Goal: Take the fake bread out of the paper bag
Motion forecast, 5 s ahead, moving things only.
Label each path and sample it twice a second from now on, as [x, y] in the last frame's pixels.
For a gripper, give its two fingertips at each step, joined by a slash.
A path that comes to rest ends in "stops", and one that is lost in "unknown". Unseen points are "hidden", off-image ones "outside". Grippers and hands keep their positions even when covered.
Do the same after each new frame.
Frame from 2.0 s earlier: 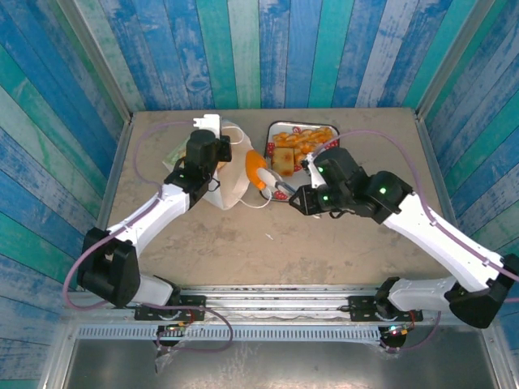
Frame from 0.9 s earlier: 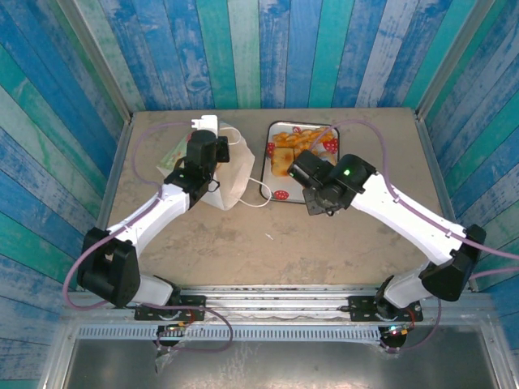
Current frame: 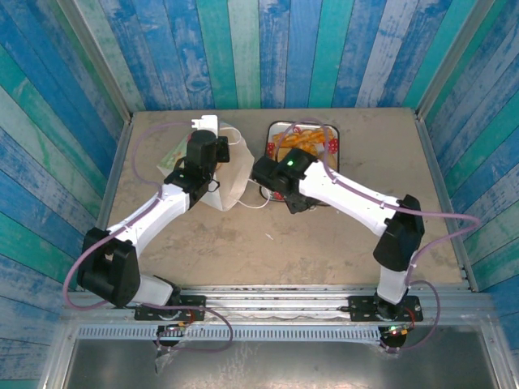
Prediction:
white-tipped metal tongs: [304, 188] [301, 191] [299, 191] [298, 191] [298, 191] [299, 192] [301, 192] [300, 193] [290, 192] [280, 191] [269, 189]
robot's right gripper: [310, 200]/[316, 197] [306, 208]/[312, 203] [302, 210]/[312, 203] [297, 208]/[308, 201] [291, 207]/[297, 204] [295, 210]/[301, 207] [303, 210]/[309, 207] [306, 211]/[312, 209] [300, 206]/[307, 204] [293, 199]/[299, 198] [262, 199]/[268, 197]

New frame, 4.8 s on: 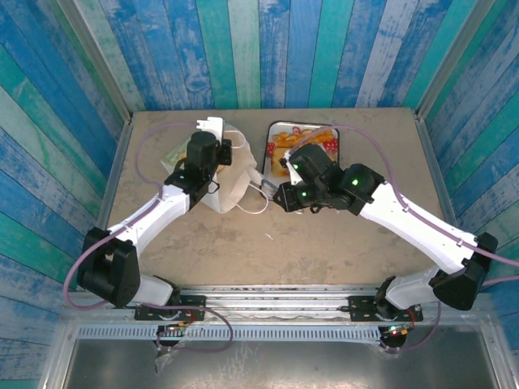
white-tipped metal tongs: [274, 190] [262, 188] [249, 185] [240, 183] [236, 180] [233, 175] [230, 170] [234, 172] [242, 177] [251, 181] [267, 189]
striped fake bread roll: hidden hidden hidden hidden hidden hidden hidden hidden hidden [224, 165] [235, 168]
robot's right gripper: [275, 199]/[281, 197] [252, 196]/[259, 195] [243, 190]/[252, 191] [238, 189]/[248, 190] [235, 188]/[244, 190] [232, 185]/[241, 188] [229, 179]/[237, 183] [230, 178]/[236, 180] [239, 184]/[245, 185] [248, 187]/[254, 188] [267, 196]/[273, 197]

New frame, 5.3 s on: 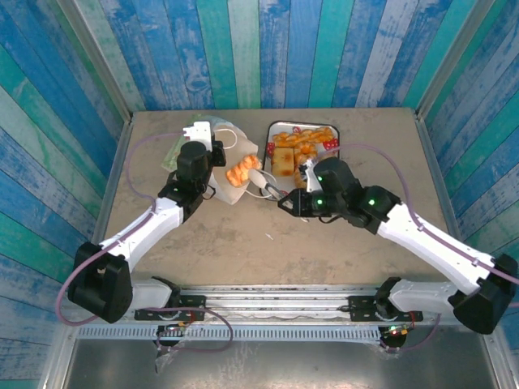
white-tipped metal tongs: [277, 194] [299, 190] [303, 196] [307, 201] [306, 202] [304, 202] [301, 202] [312, 204] [310, 201] stops
striped fake bread roll: [242, 170] [267, 155] [274, 166] [281, 178] [283, 183] [281, 184] [280, 185] stops
robot's right gripper: [279, 204]/[285, 204] [302, 203]/[307, 203] [321, 209]/[326, 211] [311, 213]/[317, 215] [303, 206]/[309, 209] [302, 210]/[307, 213] [301, 210]/[309, 214] [311, 210]/[318, 214] [311, 201]/[319, 203] [307, 203]/[315, 205] [306, 207]/[314, 209]

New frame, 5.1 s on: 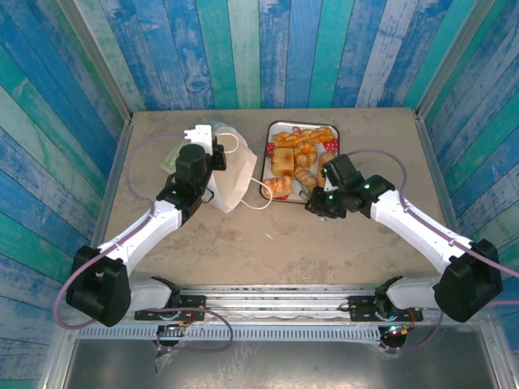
floral paper bag: [212, 165] [212, 165] [213, 165] [216, 165] [217, 165] [219, 164] [219, 164] [221, 161] [223, 159] [224, 156] [224, 152]
white-tipped metal tongs: [307, 199] [306, 201] [307, 194] [311, 189] [277, 192] [246, 182] [240, 178] [235, 187] [231, 181] [229, 178] [229, 177]
robot's left gripper: [215, 138]/[215, 138] [216, 138]/[216, 138] [216, 138]/[216, 138] [219, 138]/[219, 138] [221, 139]/[221, 139] [225, 140]/[225, 140] [224, 142]/[224, 142] [225, 138]/[225, 138] [227, 147]/[227, 147] [226, 145]/[226, 145] [229, 143]/[229, 143]
robot's right gripper: [306, 207]/[314, 209] [305, 209]/[312, 211] [306, 201]/[315, 204] [310, 196]/[318, 198] [285, 198]/[293, 198] [247, 190]/[255, 191] [239, 187]/[247, 188] [235, 195]/[244, 196] [233, 191]/[242, 193] [230, 184]/[239, 187] [224, 179]/[234, 182]

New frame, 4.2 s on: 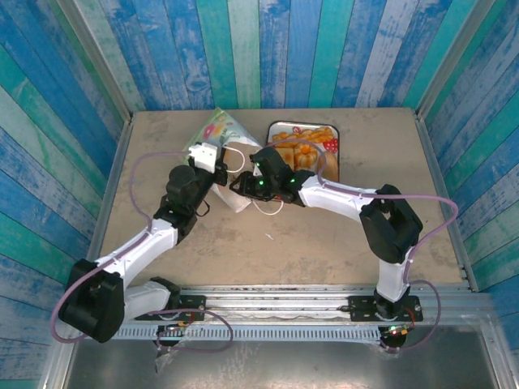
floral paper bag: [225, 158] [224, 154] [223, 150] [227, 148] [236, 150] [241, 151] [237, 153] [230, 155] stops
white-tipped metal tongs: [230, 179] [229, 178] [228, 177] [232, 177] [243, 178] [250, 181] [247, 184] [241, 184] [244, 182] stops
orange oval fake bread: hidden hidden hidden hidden hidden [225, 170] [222, 175] [214, 177] hidden [226, 172] hidden
golden fake bun: hidden hidden hidden hidden hidden [232, 146] [229, 150] [223, 153] hidden [235, 151] hidden
robot's left gripper: [225, 147]/[225, 147] [226, 145]/[226, 145] [230, 143]/[230, 143] [225, 143]/[225, 143] [223, 146]/[223, 146] [223, 146]/[223, 146] [221, 134]/[221, 134] [228, 146]/[228, 146] [234, 153]/[234, 153] [239, 143]/[239, 143] [243, 153]/[243, 153]
robot's right gripper: [231, 187]/[240, 190] [227, 183]/[237, 186] [226, 181]/[232, 183] [234, 184]/[239, 186] [243, 185]/[248, 186] [250, 189]/[255, 189] [249, 188]/[254, 188] [238, 190]/[244, 191] [245, 186]/[251, 187] [244, 190]/[249, 191] [248, 187]/[253, 188]

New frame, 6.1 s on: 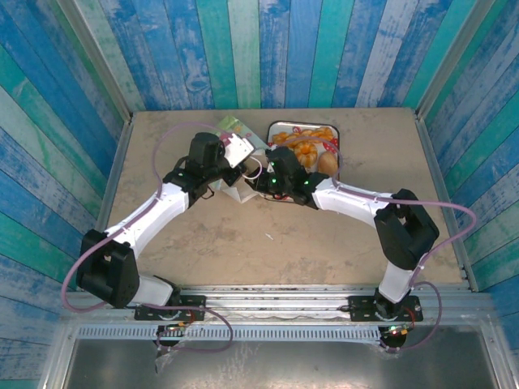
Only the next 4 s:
floral paper bag: [232, 158] [231, 158] [230, 162] [228, 167] [226, 169] [226, 169] [226, 169] [226, 167] [227, 162]
white-tipped metal tongs: [247, 175] [245, 172] [249, 178] [257, 190] [257, 195] [258, 197] [260, 199] [276, 196] [315, 186]
orange oval fake bread: hidden hidden hidden [231, 186] [231, 187] [231, 187] [231, 187] [247, 180] [288, 162]
robot's right gripper: [247, 179]/[252, 181] [241, 173]/[245, 175] [242, 183]/[246, 185] [255, 194]/[260, 196] [255, 202]/[266, 204] [258, 205]/[269, 205] [258, 209]/[265, 209] [271, 201]/[278, 199] [315, 195]/[323, 193]

